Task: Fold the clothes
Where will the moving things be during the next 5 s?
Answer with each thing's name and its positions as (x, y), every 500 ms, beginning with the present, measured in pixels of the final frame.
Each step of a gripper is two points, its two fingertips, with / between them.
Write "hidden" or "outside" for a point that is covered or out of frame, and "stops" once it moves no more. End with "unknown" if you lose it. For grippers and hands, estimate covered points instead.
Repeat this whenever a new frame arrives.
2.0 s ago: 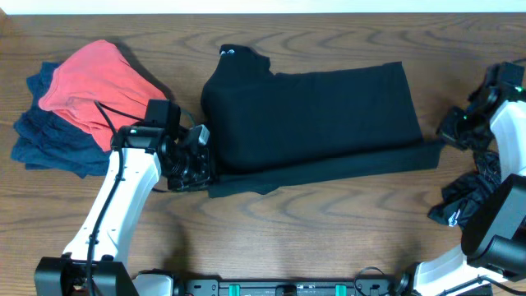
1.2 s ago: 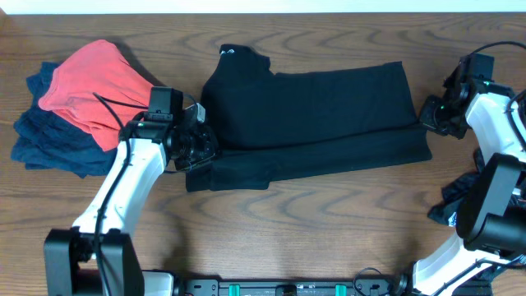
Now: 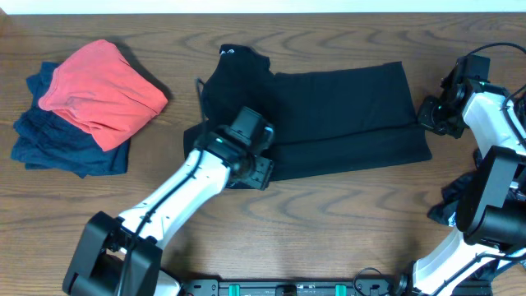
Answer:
black t-shirt: (305, 123) (305, 123) (305, 123) (305, 123) (305, 123) (305, 123) (307, 125) (310, 129) (314, 134) (314, 138) (313, 138)
robot's left gripper: (245, 167)/(266, 176) (252, 170)/(274, 182) (262, 174)/(263, 174) (243, 132)/(246, 133) (235, 128)/(254, 135) (215, 134)/(239, 139) (205, 158)/(229, 160) (192, 173)/(216, 172) (180, 182)/(205, 177) (177, 186)/(201, 181) (174, 159)/(204, 151)
robot's right gripper: (426, 124)/(427, 124) (426, 125)/(426, 125) (426, 125)/(426, 125) (427, 121)/(427, 121) (424, 118)/(430, 121) (427, 131)/(434, 135) (420, 148)/(431, 153) (421, 151)/(421, 151) (437, 183)/(437, 183) (437, 185)/(437, 185) (430, 168)/(450, 180)

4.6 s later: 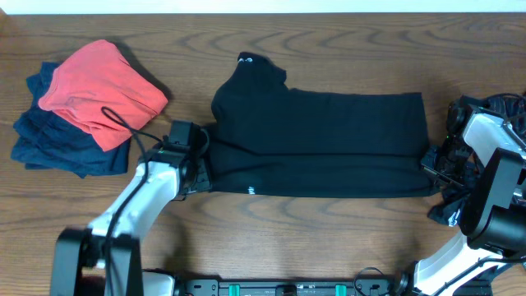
robot's left gripper: (177, 185)/(201, 179) (176, 159)/(206, 151) (179, 161)/(208, 153) (179, 161)/(208, 154) (181, 154)/(214, 151) (205, 80)/(237, 80) (230, 65)/(255, 65) (249, 70)/(250, 70) (245, 74)/(245, 74) (245, 76)/(245, 76) (244, 81)/(245, 81)
robot's right gripper: (437, 185)/(437, 185) (430, 165)/(446, 175) (424, 154)/(437, 163) (417, 137)/(430, 146) (436, 118)/(454, 131) (426, 120)/(448, 133) (426, 123)/(447, 136) (431, 112)/(450, 122) (413, 91)/(433, 98) (412, 90)/(426, 96) (418, 94)/(418, 94)

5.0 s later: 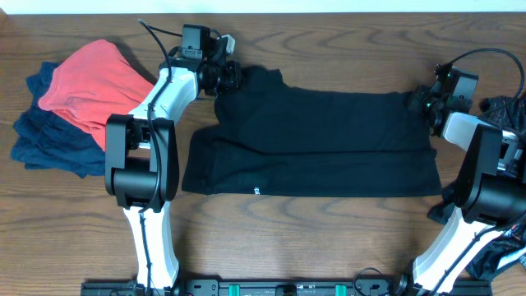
black t-shirt: (312, 141) (313, 145) (311, 155) (311, 162) stops
robot's left gripper: (244, 81)/(245, 81) (241, 87)/(242, 86) (236, 117)/(236, 117) (230, 145)/(231, 145) (232, 165)/(233, 165) (222, 184)/(229, 183) (228, 168)/(235, 168) (221, 166)/(228, 165) (214, 166)/(222, 164) (195, 141)/(223, 133) (211, 136)/(221, 135)
robot's right gripper: (418, 94)/(418, 94) (435, 92)/(435, 92) (436, 130)/(436, 130) (442, 151)/(442, 151) (443, 161)/(443, 161) (434, 164)/(450, 171) (424, 163)/(446, 172) (417, 168)/(437, 177) (423, 170)/(441, 179) stops

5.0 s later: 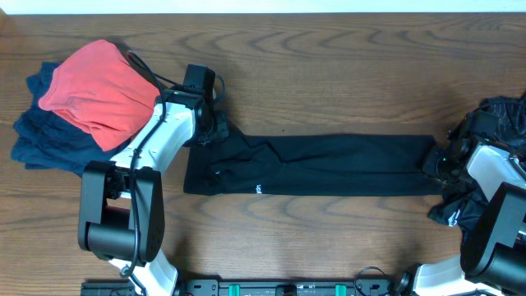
black t-shirt: (311, 164) (310, 164) (309, 165) (309, 166) (309, 167) (309, 167) (309, 167) (309, 167) (324, 163) (311, 164) (302, 165)
robot's left gripper: (211, 136)/(221, 135) (213, 145)/(214, 144) (190, 150)/(191, 149) (182, 153)/(189, 150) (170, 154)/(188, 146) stops
robot's right gripper: (424, 169)/(442, 179) (424, 169)/(442, 179) (424, 170)/(442, 179) (423, 167)/(444, 178) (425, 154)/(450, 167) (418, 158)/(438, 167) (419, 160)/(437, 169) (426, 166)/(428, 167) (447, 145)/(447, 145) (412, 135)/(412, 135) (364, 137)/(364, 137)

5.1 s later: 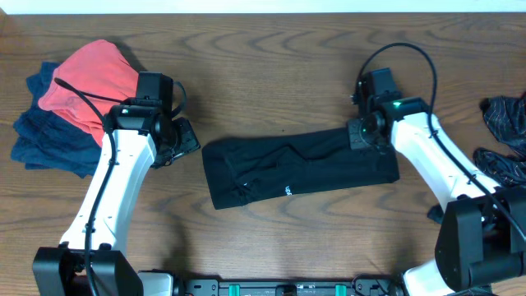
robot's left gripper: (168, 155)/(190, 144) (168, 155)/(191, 144) (168, 154)/(191, 143) (168, 154)/(191, 144) (168, 154)/(191, 144) (168, 155)/(191, 144) (166, 157)/(191, 145) (184, 170)/(210, 158) (217, 178)/(240, 167) (223, 177)/(244, 167) (214, 180)/(241, 171)
robot's right gripper: (360, 138)/(360, 138) (345, 142)/(348, 141) (339, 143)/(349, 141) (334, 141)/(351, 138) (322, 160)/(335, 157) (337, 173)/(337, 173) (319, 161)/(330, 158) (319, 150)/(346, 146) (333, 138)/(362, 136) (335, 141)/(365, 138) (335, 143)/(364, 140)

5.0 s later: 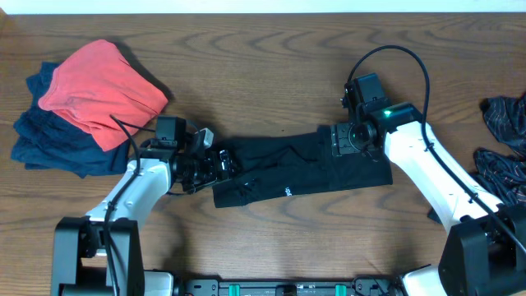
black t-shirt: (300, 164) (305, 164) (310, 163) (311, 162) (312, 162) (315, 162) (310, 162) (282, 161) (256, 157) (262, 154) (272, 155)
robot's left gripper: (214, 180)/(241, 171) (222, 177)/(249, 169) (236, 171)/(245, 168) (241, 169)/(242, 169) (235, 168)/(262, 161) (239, 166)/(267, 162) (253, 167)/(254, 167) (200, 168)/(201, 168) (189, 145)/(190, 145) (232, 133)/(232, 133) (270, 134)/(271, 134)
robot's right gripper: (335, 143)/(364, 140) (335, 143)/(364, 141) (335, 143)/(365, 141) (335, 143)/(365, 141) (335, 143)/(365, 141) (335, 143)/(365, 141) (335, 145)/(365, 142) (356, 140)/(378, 139) (334, 153)/(352, 151) (319, 156)/(337, 152) (309, 162)/(327, 157)

